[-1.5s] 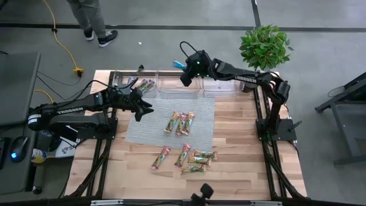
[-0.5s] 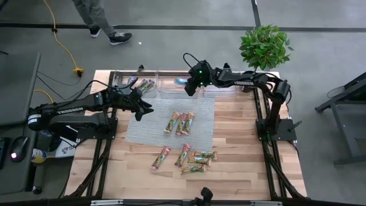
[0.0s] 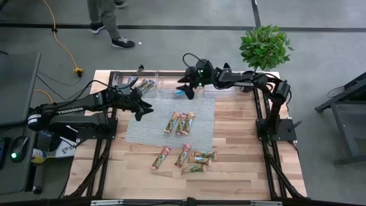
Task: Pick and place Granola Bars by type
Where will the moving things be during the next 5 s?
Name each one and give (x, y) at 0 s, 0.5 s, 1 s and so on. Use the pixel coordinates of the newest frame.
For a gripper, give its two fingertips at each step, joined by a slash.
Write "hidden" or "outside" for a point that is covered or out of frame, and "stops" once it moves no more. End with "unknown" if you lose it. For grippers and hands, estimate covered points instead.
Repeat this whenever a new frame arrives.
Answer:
robot's right gripper: (175, 90)/(176, 84) (173, 105)/(172, 97) (182, 102)/(185, 96) (181, 114)/(187, 111) (179, 119)/(186, 117) (176, 120)/(183, 119) (176, 125)/(182, 124) (178, 126)/(185, 125) (179, 126)/(185, 125) (180, 125)/(184, 125) (181, 125)/(181, 125)

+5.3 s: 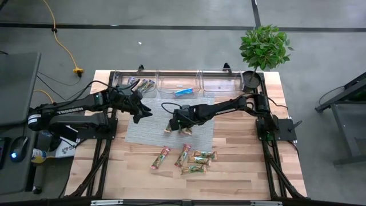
pink and green granola bar: (182, 123) (182, 123) (181, 124) (181, 124) (181, 124) (181, 123) (180, 116) (179, 90) (179, 86) (179, 83) (178, 81)
robot's right gripper: (181, 125)/(181, 125) (181, 116)/(181, 116) (179, 121)/(183, 120) (174, 124)/(183, 123) (176, 126)/(184, 125) (178, 127)/(181, 126) (177, 119)/(178, 118) (181, 84)/(181, 84) (183, 79)/(186, 79) (173, 80)/(176, 78) (169, 122)/(169, 117)

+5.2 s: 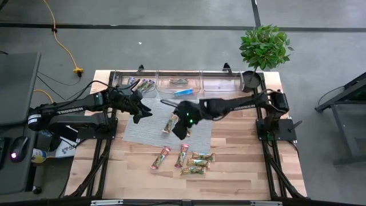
pink granola bar with blue back: (182, 156) (182, 156) (182, 156) (181, 156) (181, 156) (180, 156) (179, 156) (179, 156) (179, 156) (174, 151) (168, 127)
robot's right gripper: (173, 130)/(176, 126) (183, 139)/(189, 137) (180, 157)/(185, 155) (178, 155)/(186, 153) (176, 155)/(184, 154) (176, 152)/(182, 151) (173, 151)/(179, 150) (175, 152)/(179, 151) (175, 151)/(177, 151) (172, 145)/(173, 145) (164, 127)/(165, 127)

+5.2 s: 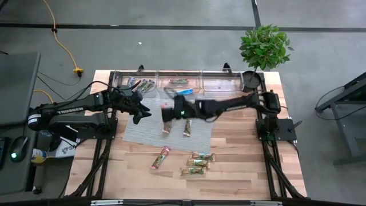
pink granola bar with blue back: (166, 114) (176, 93) (184, 76) (178, 84) (174, 88) stops
robot's left gripper: (150, 110)/(151, 114) (150, 110)/(151, 114) (150, 110)/(151, 114) (150, 110)/(151, 114) (148, 112)/(149, 117) (149, 115)/(150, 119) (151, 112)/(152, 116) (147, 131)/(150, 133) (148, 146)/(154, 149) (159, 151)/(164, 155) (158, 154)/(163, 157)
robot's right gripper: (164, 111)/(166, 111) (178, 75)/(179, 75) (184, 75)/(186, 75) (181, 77)/(185, 75) (180, 71)/(183, 68) (209, 90)/(209, 90) (236, 102)/(236, 102) (233, 106)/(233, 106) (229, 106)/(229, 106) stops

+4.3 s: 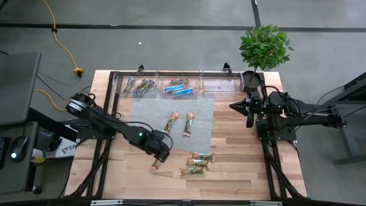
pink granola bar with blue back: (161, 157) (160, 157) (160, 157) (163, 149) (176, 109) (172, 82) (175, 84) (177, 86) (179, 89) stops
robot's left gripper: (156, 149)/(161, 153) (159, 154)/(164, 157) (158, 155)/(162, 158) (160, 151)/(162, 153) (176, 101)/(177, 102) (171, 76)/(172, 77) (173, 83)/(175, 84) (178, 84)/(182, 87) (175, 97)/(180, 102) (161, 113)/(166, 116) (165, 117)/(171, 119)

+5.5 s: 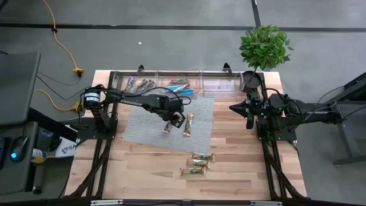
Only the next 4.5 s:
orange and green granola bar: (170, 122) (170, 122) (170, 122) (170, 122) (179, 118) (195, 90) (208, 79) (210, 80) (212, 81) (215, 84)
robot's left gripper: (170, 117)/(176, 121) (167, 114)/(174, 119) (167, 118)/(174, 124) (168, 121)/(173, 124) (176, 121)/(179, 123) (195, 81)/(198, 83) (210, 78)/(212, 79) (211, 75)/(214, 76) (213, 74)/(215, 75) (214, 74)/(219, 78)

